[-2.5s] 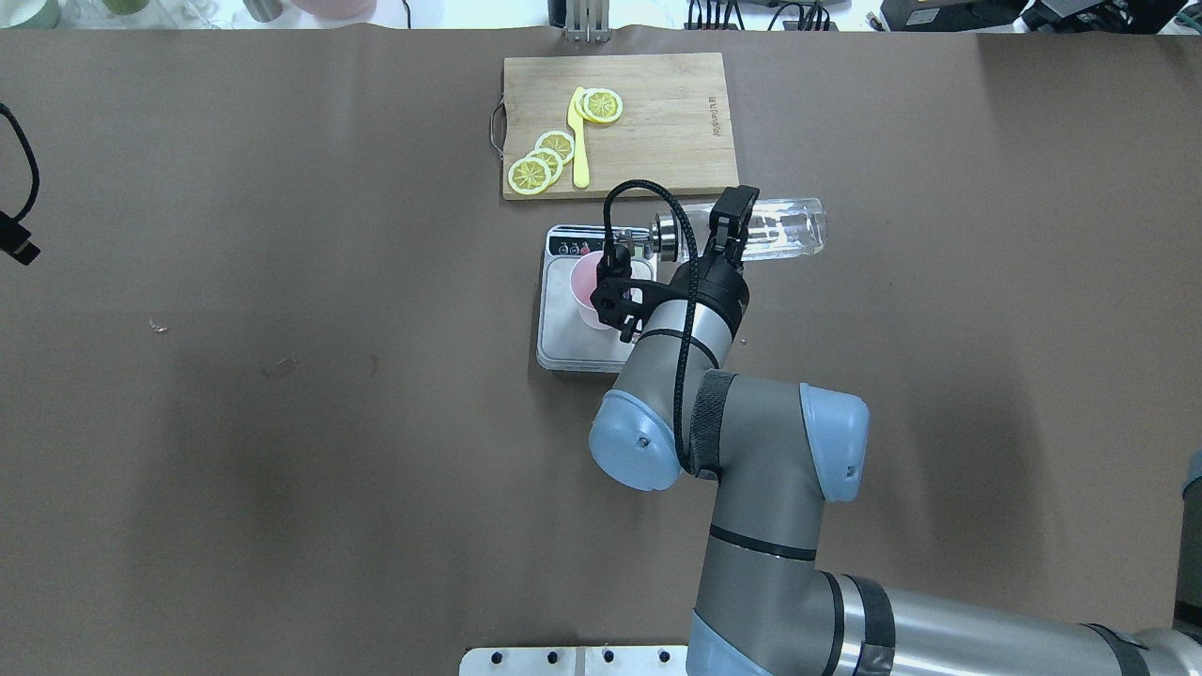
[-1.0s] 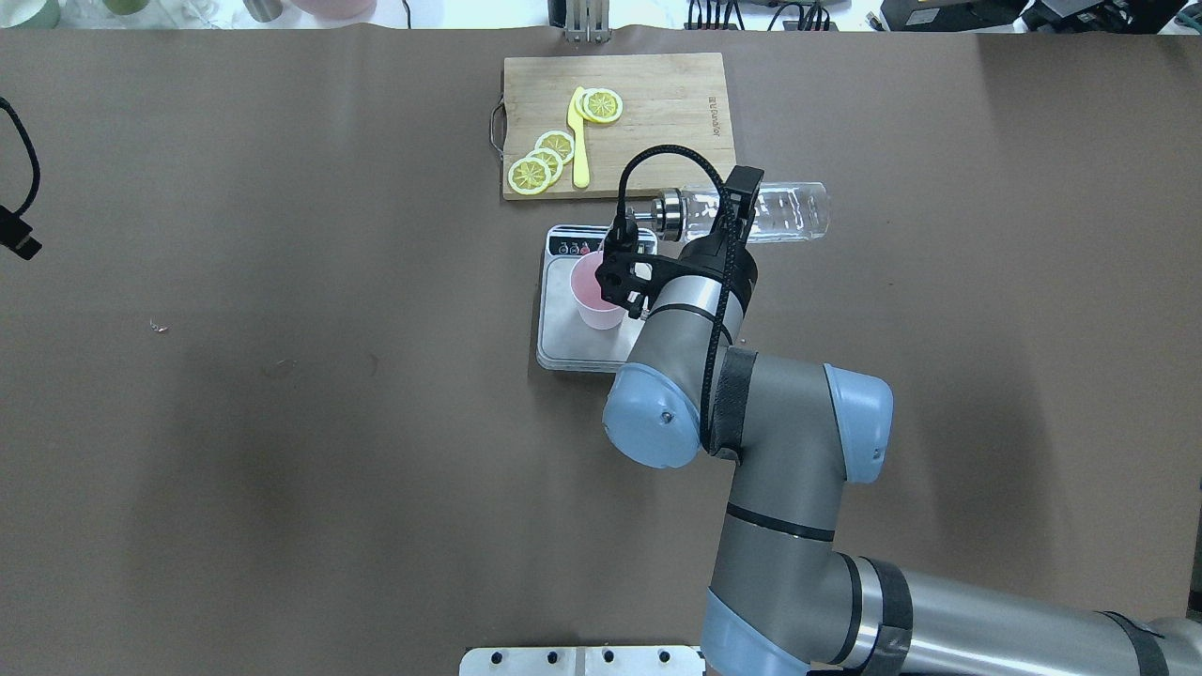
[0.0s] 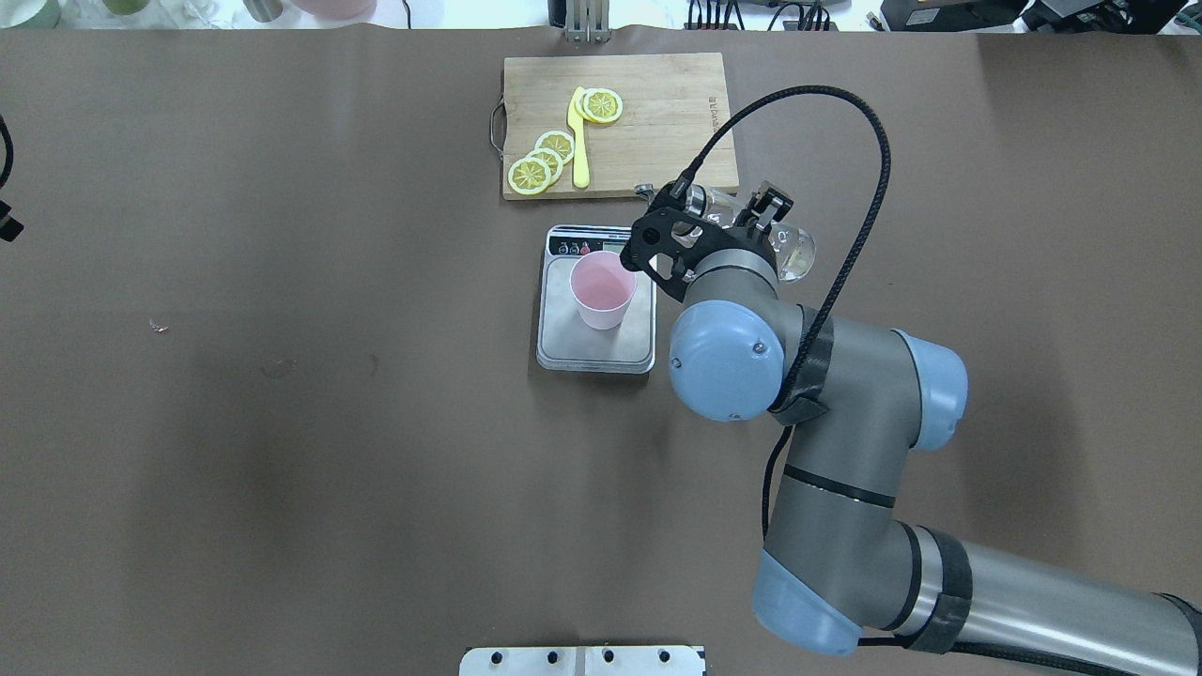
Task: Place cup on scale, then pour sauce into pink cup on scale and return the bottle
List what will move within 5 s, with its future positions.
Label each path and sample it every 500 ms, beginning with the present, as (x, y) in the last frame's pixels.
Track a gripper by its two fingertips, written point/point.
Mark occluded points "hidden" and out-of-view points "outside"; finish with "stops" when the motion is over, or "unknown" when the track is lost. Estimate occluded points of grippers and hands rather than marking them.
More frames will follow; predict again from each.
clear glass bottle with metal spout: (744, 225) (773, 233) (807, 247) (845, 261) (877, 273) (898, 283) (910, 287) (913, 290) (917, 294) (915, 299) (911, 303)
robot's left gripper: outside/(10, 232) outside/(8, 216) outside/(12, 192) outside/(12, 188) stops
robot's right gripper: (725, 245)/(757, 201) (761, 252)/(803, 211) (792, 269)/(838, 232) (819, 277)/(866, 242) (848, 288)/(896, 255) (863, 297)/(910, 268) (869, 296)/(916, 272) (871, 295)/(917, 273) (874, 297)/(919, 276) (873, 302)/(916, 281) (869, 304)/(911, 283)

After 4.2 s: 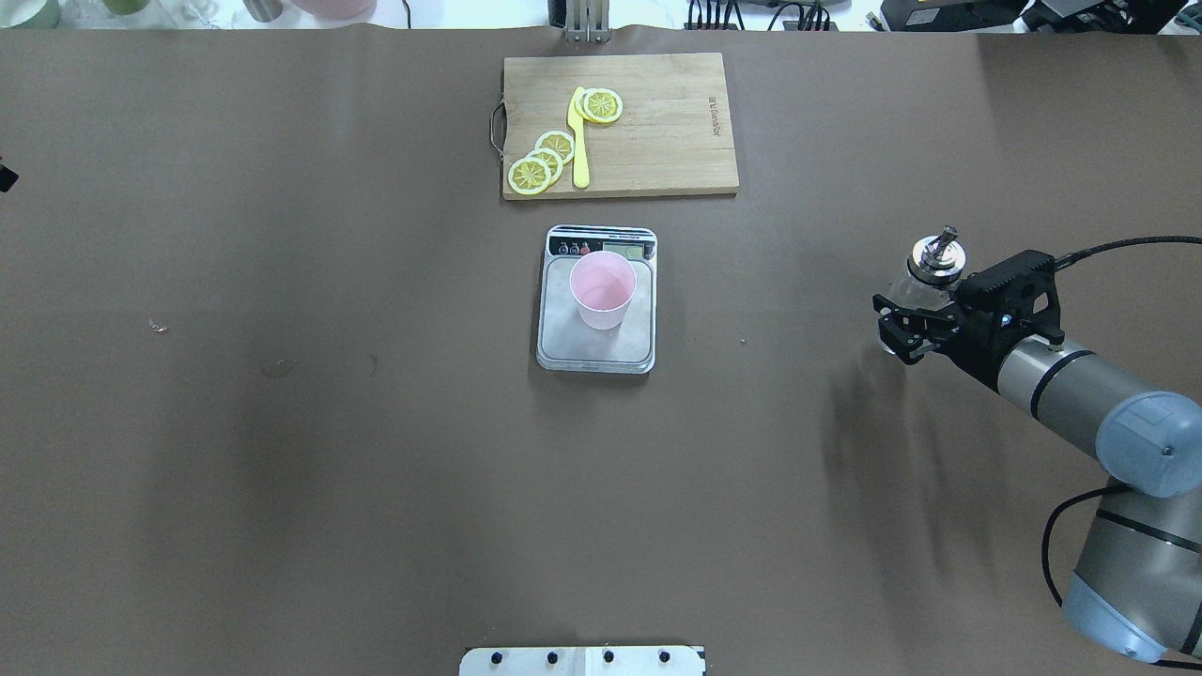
clear glass bottle with metal spout: (918, 297) (913, 301) (911, 304) (911, 306) (909, 308) (907, 309) (909, 311) (917, 315) stops
robot's right gripper: (875, 300)/(918, 279) (871, 303)/(913, 282) (869, 304)/(911, 283) (870, 305)/(912, 284) (872, 308)/(914, 287) (869, 307)/(914, 284) (872, 309)/(918, 286) (884, 312)/(930, 290) (887, 314)/(935, 290) (884, 318)/(944, 289) (889, 324)/(948, 296)

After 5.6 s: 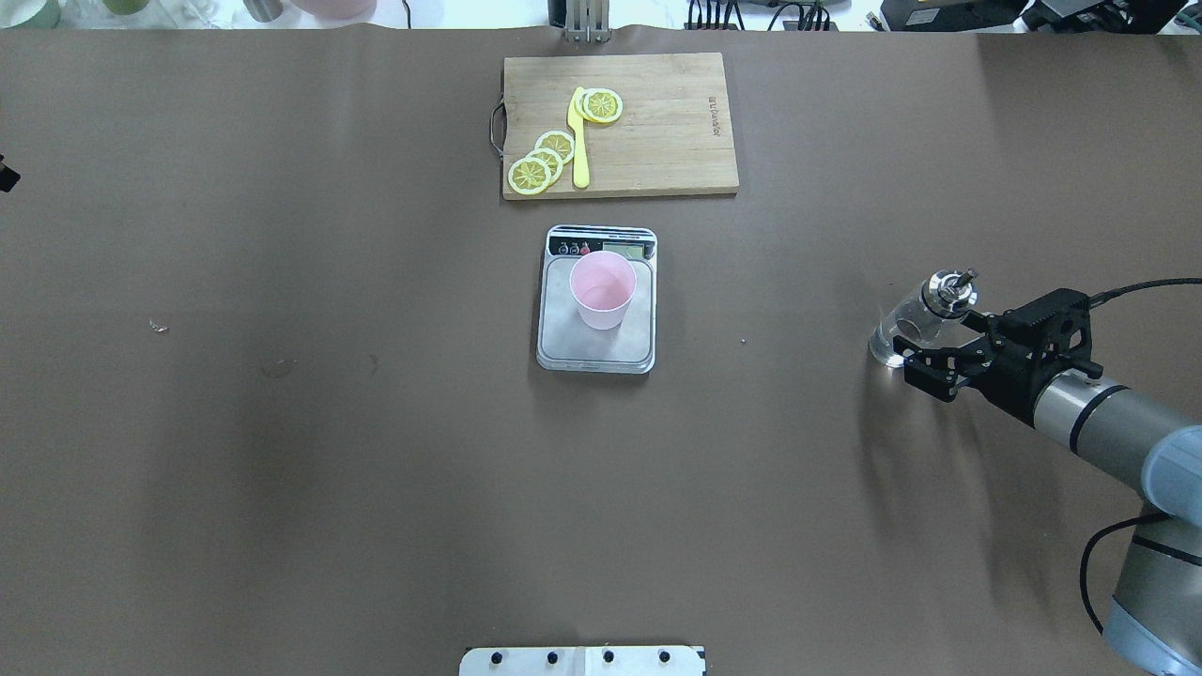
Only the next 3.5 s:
robot's left gripper: outside/(8, 183) outside/(8, 183) outside/(7, 184) outside/(6, 185) outside/(4, 187) outside outside outside
robot's right gripper: (895, 340)/(953, 313) (912, 359)/(971, 331) (956, 380)/(1016, 349) (1026, 391)/(1086, 363) (1097, 325)/(1162, 311) (1152, 256)/outside outside outside

